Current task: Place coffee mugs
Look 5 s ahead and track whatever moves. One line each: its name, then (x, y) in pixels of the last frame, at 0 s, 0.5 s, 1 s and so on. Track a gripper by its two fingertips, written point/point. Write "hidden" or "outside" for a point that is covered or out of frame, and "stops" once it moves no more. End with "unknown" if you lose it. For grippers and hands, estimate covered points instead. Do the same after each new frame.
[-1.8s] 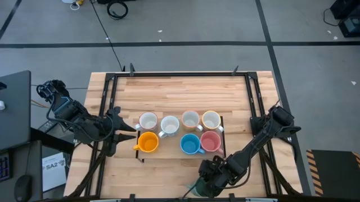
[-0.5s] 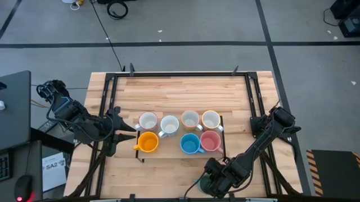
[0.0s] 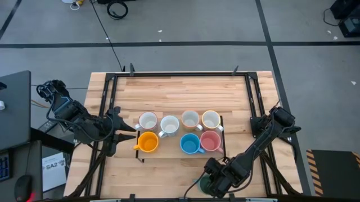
robot's left gripper: (137, 132)/(136, 138) (137, 132)/(136, 138) (137, 132)/(136, 138) (137, 132)/(136, 138) (139, 138)/(137, 144) (145, 165)/(143, 172) (152, 173)/(150, 180) (160, 188)/(158, 195) outside (181, 201)/outside (190, 191)/(189, 197)
robot's right gripper: (211, 178)/(212, 177) (211, 179)/(212, 177) (211, 180)/(213, 176) (210, 179)/(213, 175) (216, 183)/(218, 179) (218, 186)/(220, 182) (217, 185)/(219, 180) (216, 189)/(218, 184) (221, 200)/(222, 195) outside outside

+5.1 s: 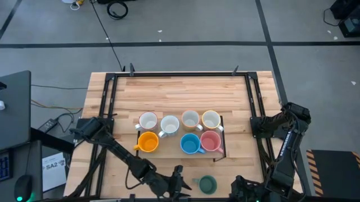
robot's left gripper: (191, 191)/(190, 197) (192, 189)/(189, 198) (192, 188)/(189, 198) (188, 185)/(187, 196) (186, 186)/(185, 196) (186, 185)/(186, 195) (186, 185)/(186, 195) (186, 185)/(186, 195) (186, 185)/(186, 195) (187, 184)/(186, 195) (188, 182)/(188, 193)
robot's right gripper: outside outside outside outside outside (220, 192)/(222, 188) (219, 181)/(221, 178) (215, 181)/(218, 178) (213, 182)/(216, 179) (215, 183)/(216, 181) (211, 179)/(212, 178)

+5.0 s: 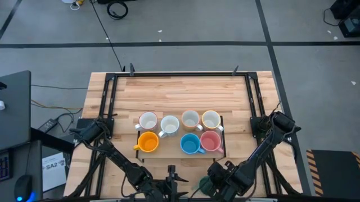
green mug: (207, 185) (200, 184) (197, 184) (197, 185) (197, 185) (196, 185) (196, 186) (196, 186) (196, 186) (195, 188) (193, 189)
robot's left gripper: (188, 182)/(188, 193) (188, 182)/(188, 192) (186, 182)/(186, 192) (186, 183)/(186, 188) (186, 184)/(186, 187) (186, 184)/(186, 187) (186, 184)/(186, 187) (186, 184)/(186, 187) (186, 187)/(186, 190) (185, 192)/(185, 195) (181, 193)/(182, 196)
robot's right gripper: (211, 179)/(212, 178) (204, 177)/(205, 176) (202, 178)/(203, 177) (202, 178)/(203, 177) (202, 178)/(203, 178) (202, 180)/(204, 178) (202, 182)/(205, 178) (206, 186)/(209, 182) (213, 193)/(216, 188) (220, 199)/(222, 194) outside/(220, 198)

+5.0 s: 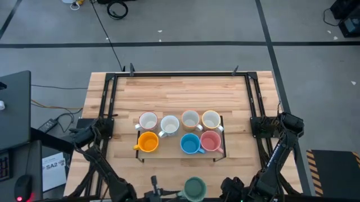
green mug: (193, 189) (182, 177) (184, 172) (181, 168) (177, 163) (173, 158) (171, 157) (173, 157) (172, 155) (171, 152) (171, 148)
robot's left gripper: (181, 193)/(182, 196) (169, 186)/(171, 189) (172, 180)/(174, 183) (165, 173)/(167, 176) (157, 163)/(159, 166) (160, 164)/(162, 167) (159, 163)/(161, 165) (163, 162)/(164, 165) (161, 162)/(163, 164) (161, 157)/(163, 159) (162, 156)/(163, 158)
robot's right gripper: outside/(220, 198) outside outside outside outside outside outside outside/(203, 200) (190, 194)/(192, 189) (183, 188)/(185, 183) (183, 188)/(185, 183)

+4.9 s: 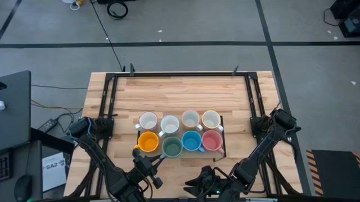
robot's left gripper: (162, 156)/(163, 158) (161, 156)/(163, 159) (162, 157)/(164, 159) (162, 154)/(165, 157) (162, 155)/(164, 158) (163, 155)/(165, 157) (163, 155)/(165, 157) (162, 154)/(166, 159) (160, 155)/(165, 161) (154, 160)/(159, 167) (163, 172)/(163, 183)
robot's right gripper: (183, 188)/(185, 183) (183, 188)/(185, 183) (183, 188)/(185, 183) (183, 190)/(185, 184) (184, 190)/(185, 184) (184, 190)/(185, 184) (184, 190)/(185, 184) (184, 190)/(185, 185) (184, 191)/(185, 186) (186, 196)/(187, 190) (198, 195)/(197, 187)

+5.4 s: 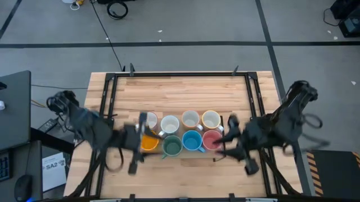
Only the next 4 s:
robot's left gripper: (169, 144)/(167, 156) (145, 106)/(144, 117) (131, 103)/(131, 112) (128, 105)/(128, 114) (123, 104)/(123, 112) (128, 103)/(129, 111) (129, 98)/(131, 106) (136, 108)/(137, 115) (139, 113)/(139, 120)
robot's right gripper: (213, 154)/(211, 146) (232, 120)/(230, 113) (239, 114)/(238, 107) (243, 113)/(241, 107) (247, 110)/(244, 105) (245, 112)/(243, 107) (245, 112)/(242, 107) (244, 113)/(242, 107) (245, 115)/(243, 110)

